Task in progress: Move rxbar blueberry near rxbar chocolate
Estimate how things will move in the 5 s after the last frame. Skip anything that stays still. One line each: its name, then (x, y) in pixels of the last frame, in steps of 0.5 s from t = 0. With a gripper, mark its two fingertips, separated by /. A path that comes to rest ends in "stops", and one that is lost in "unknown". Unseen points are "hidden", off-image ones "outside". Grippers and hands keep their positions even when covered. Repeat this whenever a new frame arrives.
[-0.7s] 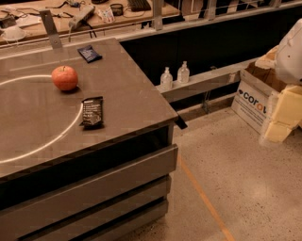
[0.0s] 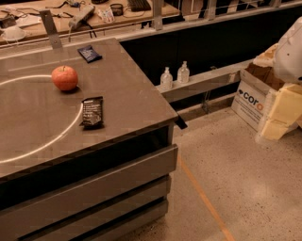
robot gripper: (264, 141)/(255, 62) (212, 121)/(219, 51) (176, 105)/(193, 45) (157, 96)/(179, 41) (152, 95)/(179, 41) (142, 83)/(173, 37) (127, 74)/(159, 36) (115, 69)/(147, 36) (110, 67)/(143, 36) (102, 64)/(135, 35) (92, 64)/(124, 37)

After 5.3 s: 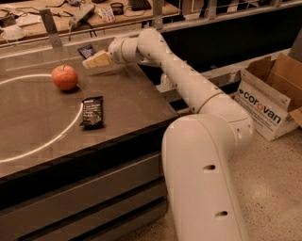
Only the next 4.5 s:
blue snack bar: (90, 54) (90, 54) (90, 54) (89, 54) (88, 54) (88, 53) (88, 53) (104, 53) (120, 53) (117, 67)
robot gripper: (85, 64)/(116, 38) (78, 65)/(108, 40) (76, 66)/(105, 42) (76, 65)/(103, 44) (77, 63)/(100, 47) (83, 57)/(93, 52) (85, 56)/(91, 53) (104, 56)/(109, 52) (123, 56)/(128, 51) (121, 71)/(127, 63)

